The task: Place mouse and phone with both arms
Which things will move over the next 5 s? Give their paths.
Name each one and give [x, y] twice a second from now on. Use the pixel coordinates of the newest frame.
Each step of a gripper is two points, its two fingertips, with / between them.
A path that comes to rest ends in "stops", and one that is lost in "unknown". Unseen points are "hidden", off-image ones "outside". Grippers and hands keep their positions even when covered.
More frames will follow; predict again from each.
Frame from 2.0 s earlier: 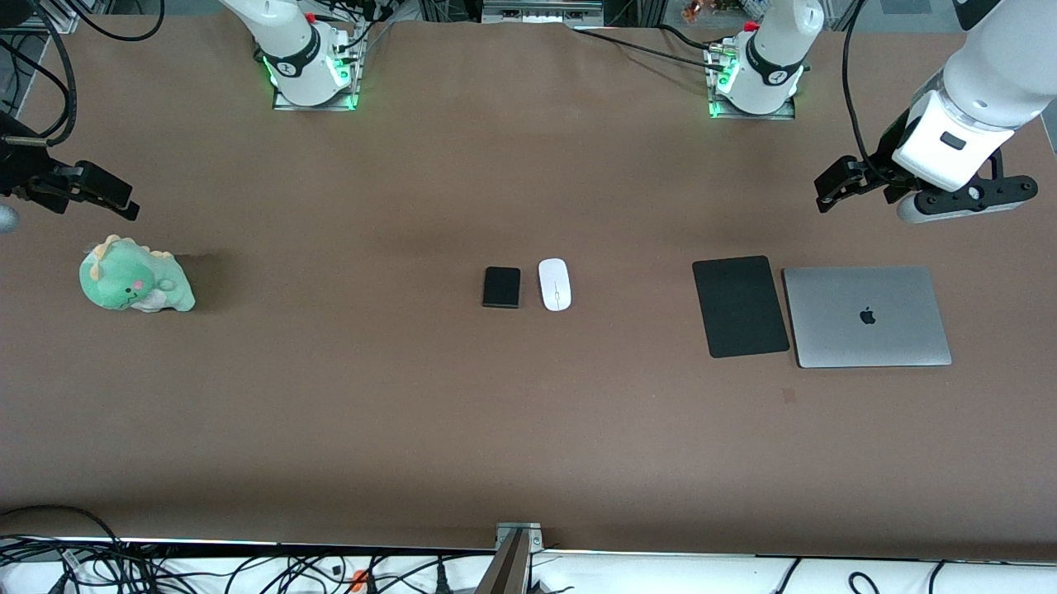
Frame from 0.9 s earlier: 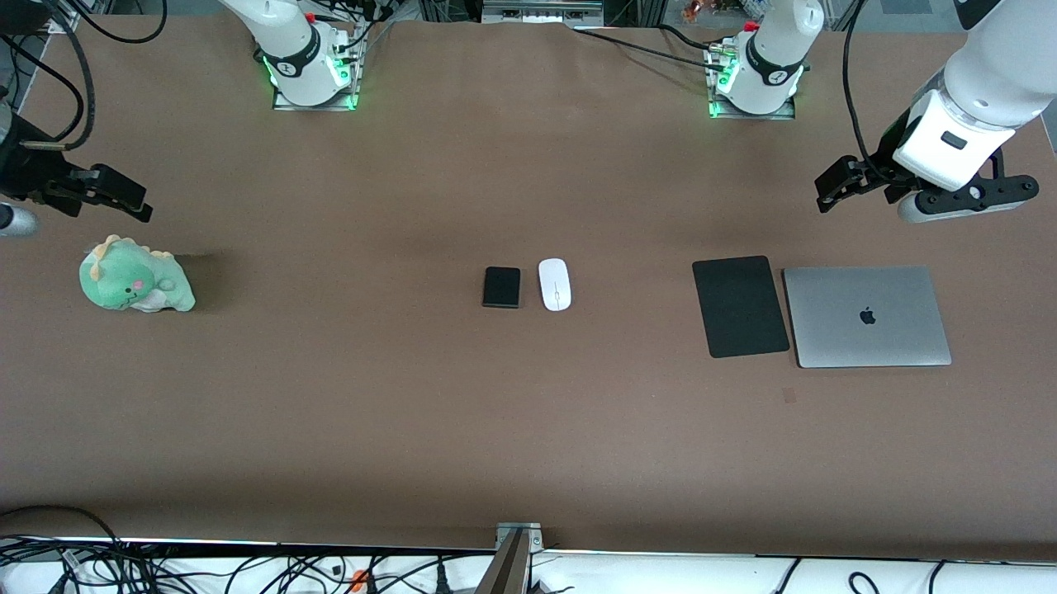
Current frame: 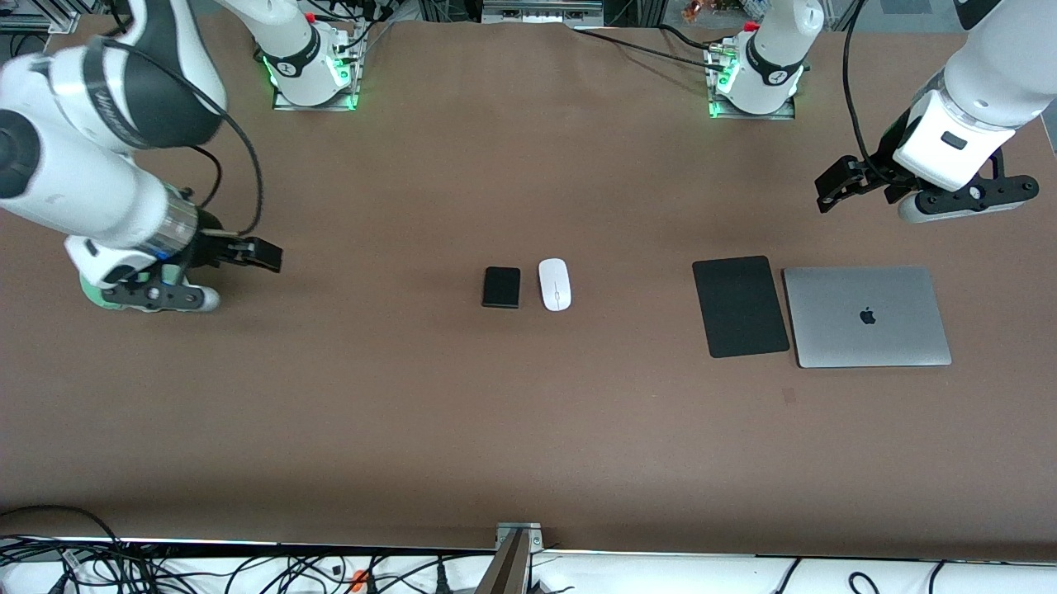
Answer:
black phone: [502, 287] [502, 287] [502, 287] [502, 287] [502, 287] [502, 287] [501, 288] [501, 288] [480, 299] [388, 325] [313, 321]
robot's left gripper: [822, 206]/[884, 197] [821, 207]/[883, 198] [816, 213]/[877, 204] [809, 217]/[869, 209] [805, 220]/[865, 212] [792, 227]/[851, 219] [772, 230]/[830, 225] [751, 242]/[809, 239] [701, 269]/[754, 269] [618, 284]/[666, 283] [543, 272]/[587, 267]
robot's right gripper: [221, 262]/[276, 267] [305, 275]/[356, 286] [397, 289]/[445, 295] [453, 293]/[499, 293] [474, 295]/[517, 295] [475, 296]/[517, 299] [481, 294]/[522, 298] [485, 295]/[519, 299] [448, 312]/[484, 313] [358, 342]/[396, 338] [280, 339]/[317, 337]

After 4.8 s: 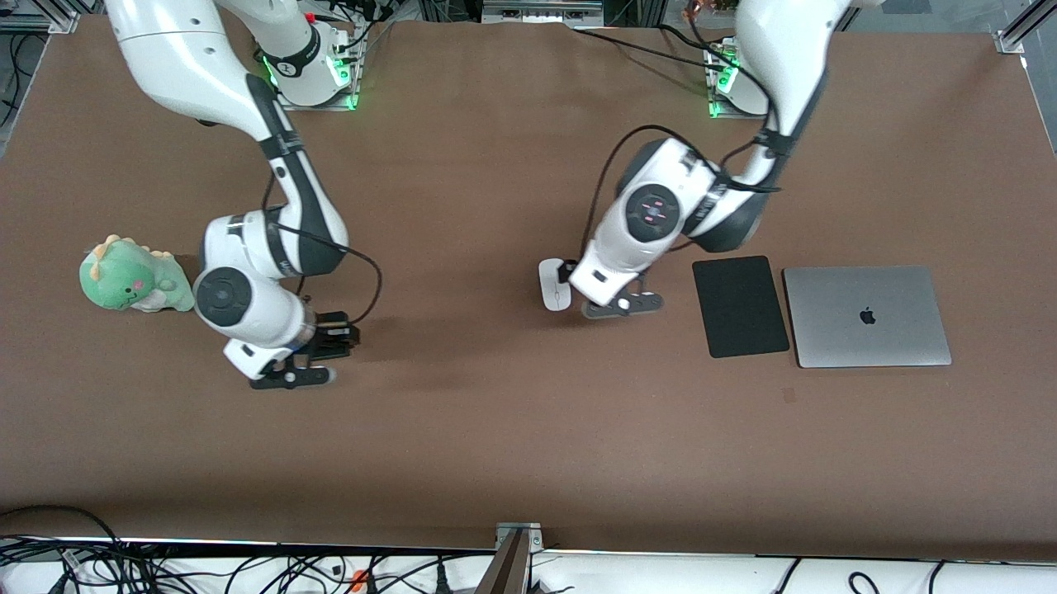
black phone: [332, 332] [285, 307] [250, 291] stops
white computer mouse: [555, 284] [555, 284] [555, 284] [555, 284] hidden hidden hidden [692, 306] [734, 297] stops
robot's left gripper: [569, 280]/[614, 275] [535, 272]/[578, 267] [533, 274]/[575, 270] [532, 278]/[573, 274] [530, 282]/[569, 279] [540, 292]/[567, 289] [606, 312]/[635, 310] [682, 307]/[711, 306] [722, 296]/[749, 293] [728, 296]/[755, 293] [724, 300]/[764, 295]
robot's right gripper: [307, 346]/[345, 343] [260, 316]/[296, 318] [231, 297]/[265, 301] [225, 298]/[259, 302] [221, 297]/[263, 300] [212, 298]/[254, 300] [179, 307]/[227, 309] [148, 289]/[198, 290] [111, 243]/[165, 242] [102, 206]/[163, 207] [84, 199]/[147, 201]

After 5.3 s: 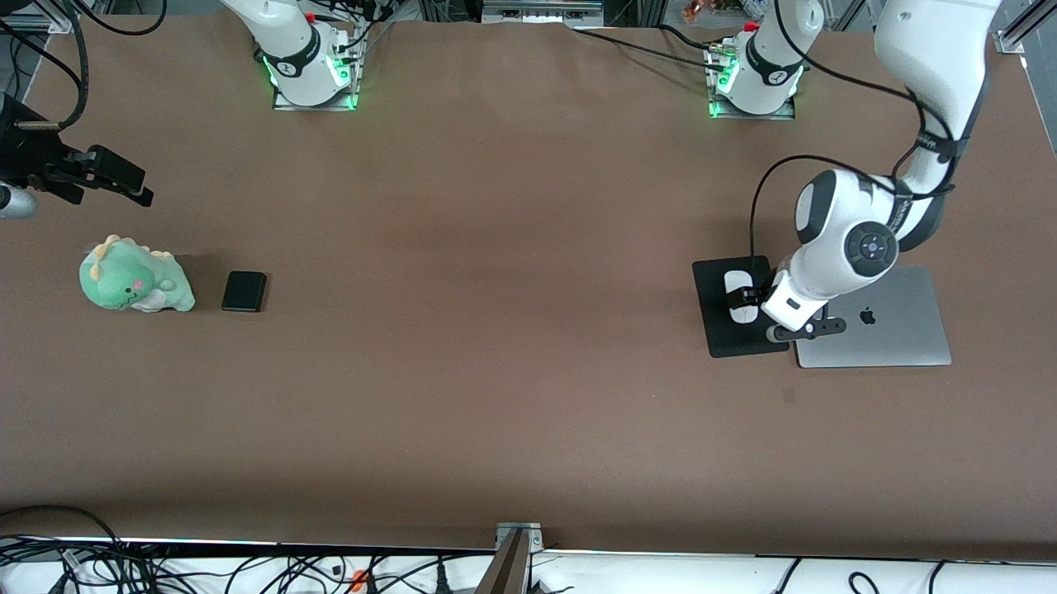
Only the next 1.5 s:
robot's left gripper: [734, 304]/[777, 298] [780, 282]/[831, 274] [835, 243]/[896, 234] [846, 237]/[908, 227]

